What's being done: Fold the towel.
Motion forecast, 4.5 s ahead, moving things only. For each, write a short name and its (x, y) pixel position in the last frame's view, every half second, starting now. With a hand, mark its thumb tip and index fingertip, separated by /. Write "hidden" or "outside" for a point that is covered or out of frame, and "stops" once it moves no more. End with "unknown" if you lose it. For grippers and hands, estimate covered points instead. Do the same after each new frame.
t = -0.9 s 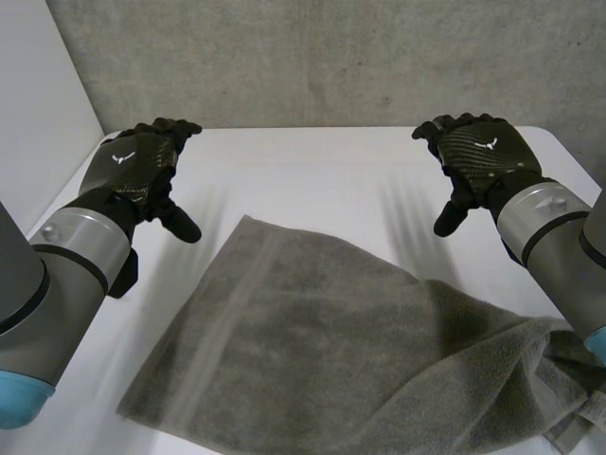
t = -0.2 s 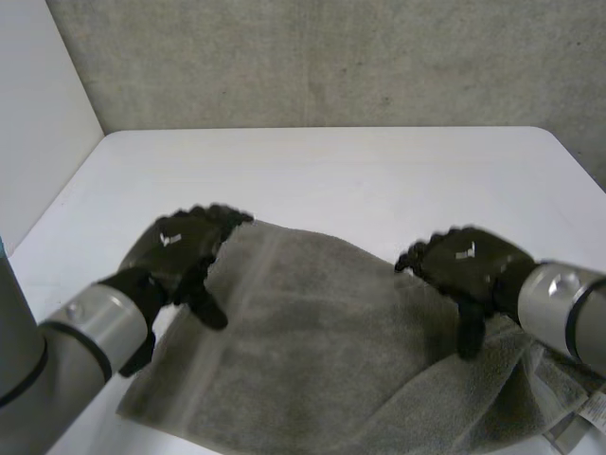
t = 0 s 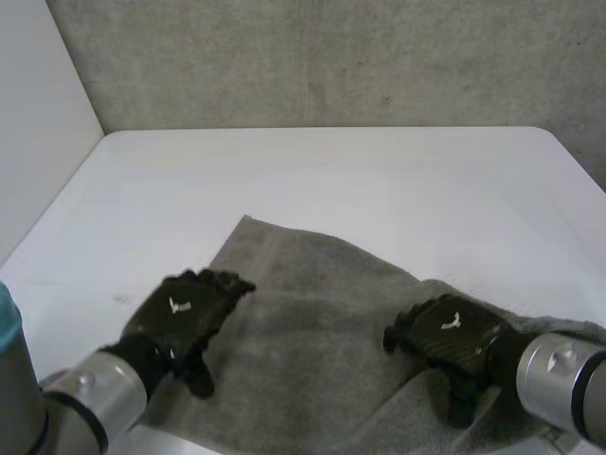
gray towel: (346, 353) (348, 345) (348, 341) (354, 328) (354, 310) (345, 284) (336, 258) (323, 254) stops
left hand: (204, 392)/(254, 287) (214, 417)/(269, 311) (214, 416)/(269, 311) (223, 391)/(258, 332) (227, 353)/(248, 322) (221, 294)/(240, 265) (215, 235)/(231, 209) (224, 207)/(235, 190) (221, 215)/(229, 198) (219, 216)/(226, 199)
right hand: (460, 424)/(388, 349) (443, 374)/(402, 341) (440, 370)/(413, 348) (436, 344)/(412, 325) (433, 317)/(407, 291) (432, 286)/(395, 238) (432, 255)/(384, 186) (374, 320)/(338, 226) (373, 341)/(344, 252) (366, 335)/(347, 264)

